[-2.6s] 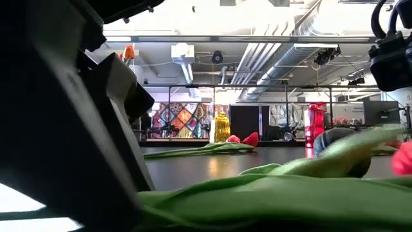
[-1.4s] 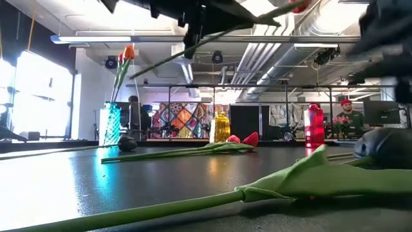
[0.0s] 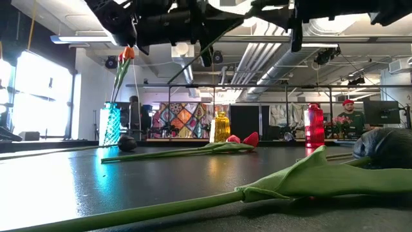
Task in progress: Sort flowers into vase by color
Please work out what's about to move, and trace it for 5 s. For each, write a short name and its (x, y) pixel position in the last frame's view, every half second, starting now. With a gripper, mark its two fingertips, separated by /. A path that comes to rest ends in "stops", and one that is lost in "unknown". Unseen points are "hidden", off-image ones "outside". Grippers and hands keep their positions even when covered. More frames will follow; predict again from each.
orange tulip: (227, 34) (254, 28) (253, 26) (240, 25) (224, 35) (215, 44) (214, 43) (211, 37) (196, 20) (150, 33) (108, 44)
left gripper: (245, 17)/(243, 21) (242, 27)/(244, 39) (244, 18)/(247, 36) (246, 18)/(247, 33) (245, 14)/(245, 21) (247, 9)/(245, 16) (246, 7)/(244, 14) (240, 2)/(238, 8) (206, 0)/(205, 1) (158, 7)/(158, 10) (111, 21)/(113, 24)
right gripper: (251, 3)/(253, 14) (249, 25)/(251, 30) (249, 18)/(251, 23) (246, 3)/(248, 9) (243, 1)/(245, 6) (243, 0)/(246, 7) (242, 0)/(247, 10) (238, 0)/(241, 7) (243, 17)/(244, 31) (249, 50)/(251, 61) (248, 52)/(251, 62)

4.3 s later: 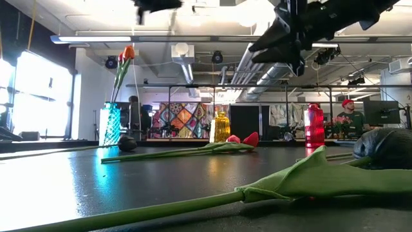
orange tulip: (171, 29) (119, 40) (107, 50) (113, 64) (115, 78) (117, 88) (117, 91) stops
left gripper: (182, 1)/(181, 5) (123, 15)/(125, 18) (110, 30)/(113, 34) (116, 43)/(120, 46) (120, 58)/(123, 61) (124, 60)/(123, 69) (126, 62)/(120, 73) (125, 62)/(117, 72) (130, 47)/(128, 58) (142, 53)/(142, 64) (149, 57)/(149, 67)
right gripper: (249, 49)/(252, 61) (248, 51)/(251, 61) (247, 54)/(251, 64) (247, 55)/(250, 65) (247, 55)/(251, 66) (247, 55)/(252, 66) (250, 54)/(254, 66) (260, 68)/(266, 79) (305, 106)/(316, 116) (363, 130)/(381, 132) (374, 142)/(390, 142)

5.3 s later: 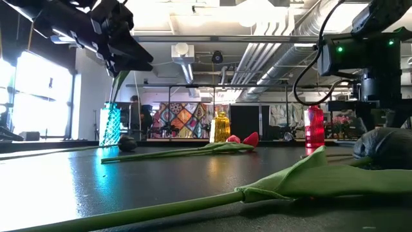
red tulip: (352, 153) (348, 153) (317, 152) (318, 153) (322, 150) (330, 130) (297, 94) (288, 79) (286, 65) (302, 55) (308, 64)
left gripper: (153, 59)/(153, 68) (154, 59)/(154, 68) (157, 56)/(155, 66) (157, 57)/(155, 67) (157, 58)/(155, 68) (157, 59)/(154, 69) (156, 60)/(153, 71) (149, 56)/(146, 65) (146, 40)/(144, 47) stops
right gripper: (373, 148)/(388, 148) (355, 146)/(362, 146) (340, 135)/(351, 136) (331, 140)/(349, 141) (330, 145)/(343, 144) (310, 120)/(315, 118) (276, 65)/(281, 64) (273, 49)/(278, 48) (275, 32)/(280, 32) (294, 23)/(300, 23) (298, 31)/(304, 31)

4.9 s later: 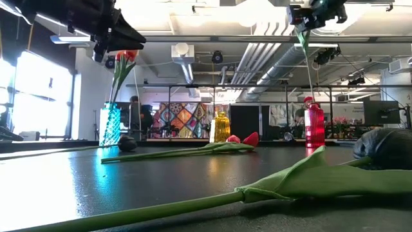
red tulip: (307, 62) (310, 70) (313, 78) (314, 85) (312, 86) (309, 87) stops
red tulip: (177, 150) (177, 150) (177, 150) (177, 150) (177, 150) (177, 150) (177, 150) (177, 150) (177, 150) (180, 146) (188, 109)
red tulip: (186, 151) (186, 151) (186, 151) (186, 151) (186, 151) (186, 151) (186, 151) (186, 151) (186, 151) (197, 150) (200, 150)
left gripper: (146, 41)/(144, 48) (143, 45)/(140, 54) (139, 48)/(136, 60) (136, 53)/(133, 66) (136, 63)/(132, 76) (140, 77)/(136, 90) (166, 106)/(161, 118) (191, 130)/(183, 136) (197, 145)/(191, 145) (200, 146)/(195, 144) (205, 108)/(202, 108)
right gripper: (298, 30)/(303, 30) (299, 35)/(308, 35) (300, 40)/(312, 41) (301, 44)/(315, 46) (302, 46)/(315, 51) (303, 44)/(315, 53) (307, 31)/(318, 44) (308, 33)/(319, 47) (312, 43)/(320, 60) (312, 49)/(320, 64) (297, 33)/(306, 50)

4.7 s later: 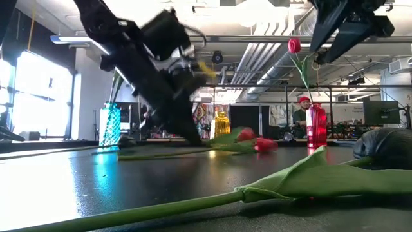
red tulip: (182, 143) (191, 87) (196, 44) (192, 22) (192, 13) hidden hidden (311, 40) (322, 43) (320, 48) (321, 54)
left gripper: (200, 143)/(196, 142) (208, 84)/(205, 86) (214, 38)/(211, 40) (215, 11)/(213, 11) (216, 0)/(214, 0) (220, 2)/(218, 10) (223, 9)/(219, 25) (214, 34)/(210, 47) (211, 48)/(205, 60) (210, 56)/(204, 66) (210, 58)/(204, 67)
right gripper: (312, 51)/(320, 64) (287, 21)/(297, 41) (267, 2)/(278, 21) (253, 1)/(263, 6) (241, 0)/(248, 0) (253, 8)/(257, 10) (276, 19)/(279, 22) (312, 29)/(315, 32) (322, 34)/(325, 36) (320, 37)/(324, 39) (320, 43)/(324, 45)

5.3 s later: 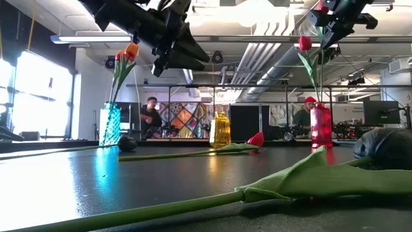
red tulip: (322, 58) (318, 86) (317, 92) stops
red tulip: (198, 151) (198, 151) (198, 151) (207, 132) (217, 108) (227, 84) (233, 23) (207, 12) (203, 9) (245, 21) (286, 34)
left gripper: (210, 59)/(205, 68) (206, 81)/(200, 89) (220, 119)/(213, 124) (227, 114)/(221, 118) (232, 97)/(227, 101) (237, 81)/(233, 85) (252, 9)/(250, 12) (248, 0)/(246, 0) (248, 0)/(246, 0) (250, 12)/(248, 17) (253, 25)/(251, 34)
right gripper: (321, 47)/(324, 49) (320, 51)/(330, 55) (317, 39)/(331, 45) (314, 30)/(328, 38) (311, 23)/(324, 34) (308, 16)/(319, 29) outside outside outside outside outside

